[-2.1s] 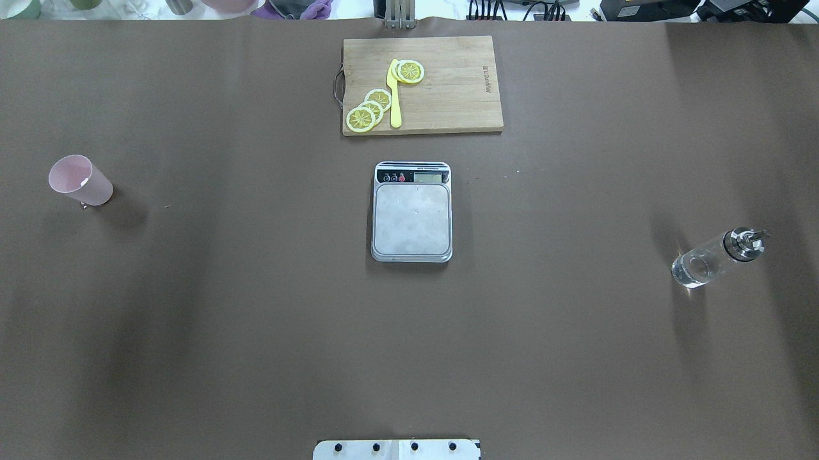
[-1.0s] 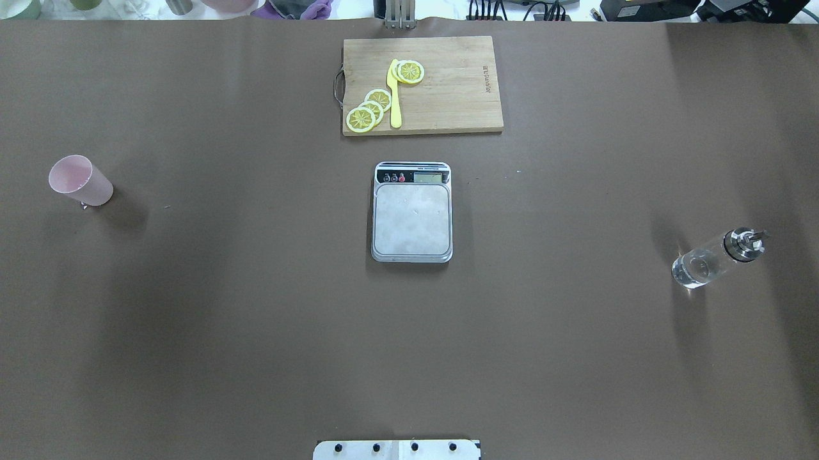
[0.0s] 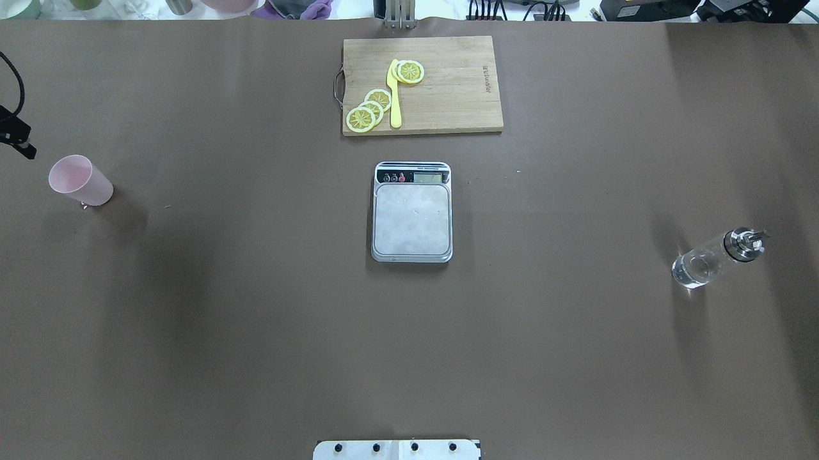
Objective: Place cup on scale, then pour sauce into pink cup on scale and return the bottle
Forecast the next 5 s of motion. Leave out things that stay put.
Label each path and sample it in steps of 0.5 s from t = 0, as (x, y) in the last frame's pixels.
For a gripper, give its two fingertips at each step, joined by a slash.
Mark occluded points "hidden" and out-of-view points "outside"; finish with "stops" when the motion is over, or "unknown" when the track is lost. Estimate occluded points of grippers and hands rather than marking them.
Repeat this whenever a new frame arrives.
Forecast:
pink plastic cup: (81, 180) (81, 180) (81, 180) (81, 180) (81, 180) (85, 177) (117, 176) (177, 179) (236, 183) (293, 186) (350, 178)
robot's left gripper: outside/(34, 156) (18, 172)/(62, 168) (41, 177)/(61, 176) (45, 180)/(60, 179) (51, 181)/(59, 180) (58, 177)/(59, 177) (65, 166)/(67, 166) (116, 161)/(117, 161) (207, 182)/(209, 181) (270, 189)/(272, 189) (329, 180)/(330, 179)

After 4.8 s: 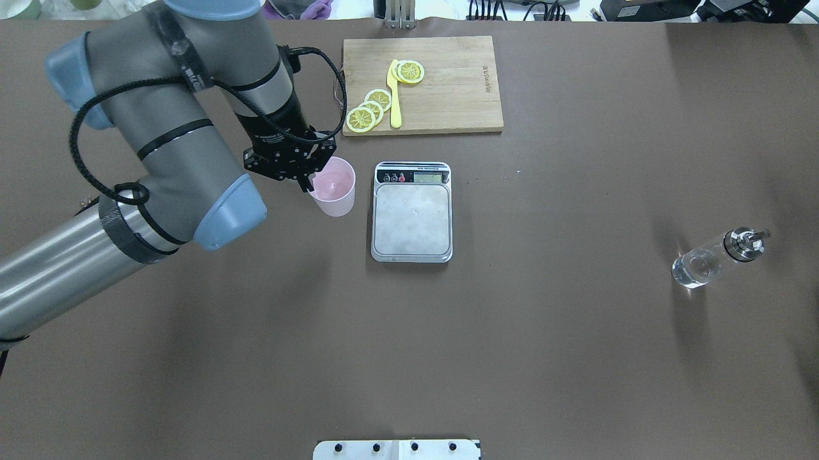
pink plastic cup: (331, 185) (384, 166) (405, 174) (417, 189) (421, 197) stops
robot's left gripper: (307, 186)/(309, 186) (361, 166)/(362, 166) (384, 176)/(386, 175) (396, 191)/(397, 190) (401, 200)/(403, 200) (401, 202)/(406, 200) (384, 200)/(422, 187) (324, 188)/(377, 173) (214, 165)/(271, 157) (123, 132)/(182, 127) (26, 126)/(87, 125)
robot's right gripper: outside (808, 258)/(810, 217) (772, 249)/(775, 209) (757, 268)/(759, 228) (754, 281)/(753, 240) (744, 284)/(744, 241) (733, 283)/(733, 240) (728, 286)/(728, 241) (720, 289)/(721, 243) (714, 291)/(714, 247) (709, 286)/(710, 248)

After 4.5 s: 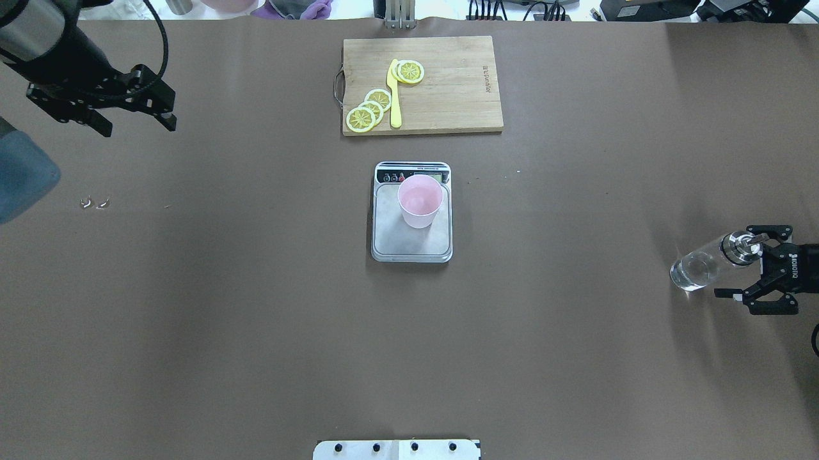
clear glass bottle with metal spout: (715, 261) (714, 260) (713, 259) (713, 257) (711, 253) (694, 223) (674, 172) (632, 146) (594, 152) (578, 161) (570, 167)
robot's left gripper: (115, 131)/(174, 126) (16, 126)/(77, 126) outside outside outside outside outside outside outside outside outside
robot's right gripper: (713, 291)/(714, 247) (708, 285)/(709, 247) (702, 279)/(703, 240) (697, 272)/(699, 237) (696, 269)/(699, 238) (674, 236)/(678, 206) (650, 182)/(660, 154) (609, 159)/(623, 130) (568, 166)/(588, 135) (551, 181)/(571, 149) (549, 187)/(569, 155)

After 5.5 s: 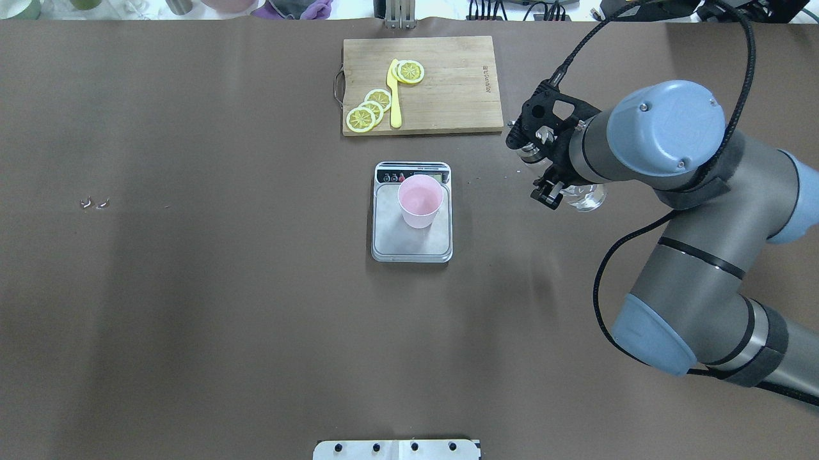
clear glass bottle with metal spout: (561, 174) (546, 168) (534, 173) (519, 169) (511, 178) (507, 198) (507, 210) (514, 204) (522, 190) (526, 177) (519, 176)
robot's right gripper: (536, 183)/(556, 149) (528, 181)/(547, 147) (522, 188)/(539, 154) (510, 183)/(526, 150) (503, 190)/(518, 156) (496, 210)/(508, 177) (497, 225)/(507, 191) (506, 223)/(514, 188) (511, 206)/(521, 171) (515, 191)/(526, 156) (510, 192)/(520, 158)

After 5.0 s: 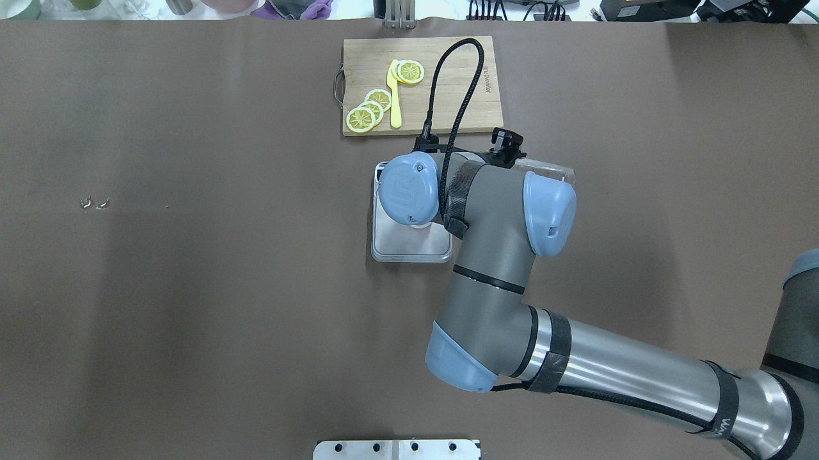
clear glass bottle with metal spout: (520, 175) (517, 183) (516, 192) (516, 200) (515, 201) (511, 199) (513, 197) (516, 188) (514, 177) (524, 157) (548, 126)
robot's right gripper: (510, 192)/(520, 157) (509, 200)/(517, 165) (506, 209)/(513, 174) (508, 216)/(513, 181) (511, 217)/(515, 181) (506, 216)/(509, 180) (509, 216)/(512, 180) (508, 207)/(513, 170) (501, 194)/(510, 157) (502, 171)/(516, 134) (525, 133)/(544, 96)

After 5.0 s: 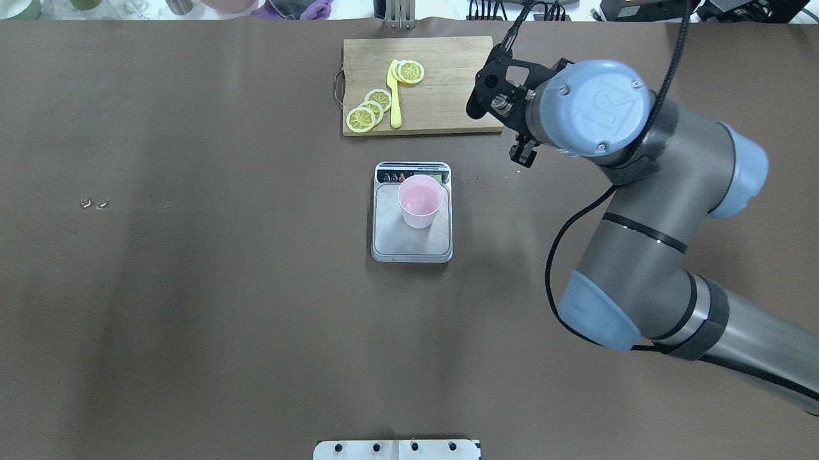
clear glass bottle with metal spout: (544, 128) (592, 107) (635, 97) (669, 107) (700, 119) (708, 137) (713, 151) (715, 163) (712, 174) (709, 181) (707, 183)
robot's right gripper: (523, 136)/(541, 99) (564, 113)/(584, 78) (622, 109)/(641, 79) (658, 115)/(675, 87) (676, 133)/(690, 106) (684, 149)/(697, 123) (692, 163)/(703, 139) (693, 172)/(704, 148) (691, 181)/(702, 159) (688, 191)/(699, 169) (686, 191)/(697, 169)

